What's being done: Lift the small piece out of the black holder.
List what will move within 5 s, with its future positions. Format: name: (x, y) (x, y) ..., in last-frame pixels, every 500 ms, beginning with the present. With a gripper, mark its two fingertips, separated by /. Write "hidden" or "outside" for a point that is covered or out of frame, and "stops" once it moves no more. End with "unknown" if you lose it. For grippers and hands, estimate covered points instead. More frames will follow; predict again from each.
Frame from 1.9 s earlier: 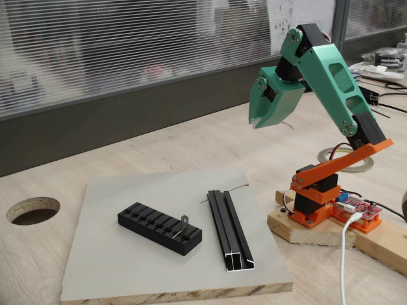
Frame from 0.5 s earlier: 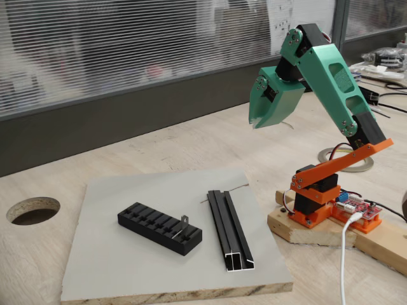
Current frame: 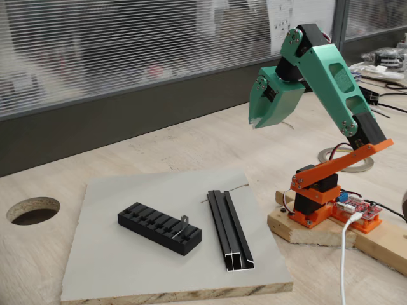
gripper: (267, 130)/(268, 132) (256, 143)/(258, 144) (239, 175)/(241, 177) (211, 201)/(213, 202) (206, 205)/(208, 207) (188, 205)/(197, 214) (199, 212)/(217, 225) (208, 218)/(224, 231) (207, 224)/(223, 237) (209, 229)/(225, 242) (200, 232)/(216, 246)

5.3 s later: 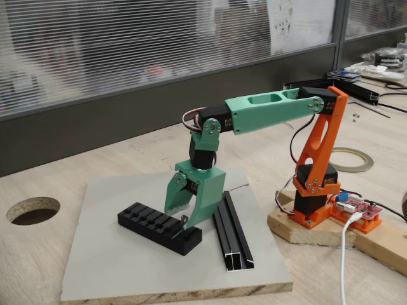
small metal bracket: (182, 227) (182, 227) (182, 227) (182, 227) (182, 227) (184, 229) (185, 230) (187, 230) (186, 227) (181, 211) (179, 182)
gripper: (198, 232)/(214, 246) (198, 232)/(214, 246) (207, 233)/(223, 246) (207, 233)/(223, 246) (207, 233)/(220, 244) (205, 233)/(211, 238) (202, 232)/(205, 235) (201, 229)/(202, 230) (201, 226)/(202, 227) (195, 212)/(195, 213) (189, 181)/(190, 182)

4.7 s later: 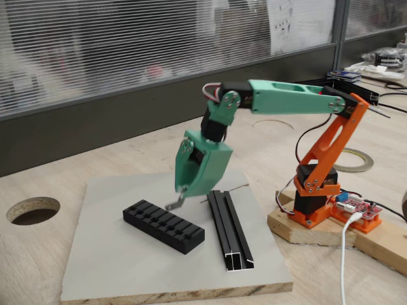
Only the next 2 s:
small metal bracket: (177, 201) (180, 169) (180, 138) (176, 119) (176, 119)
gripper: (192, 203)/(193, 203) (190, 171)/(190, 172) (192, 151)/(193, 152) (189, 128)/(189, 129) (189, 128)/(189, 129)

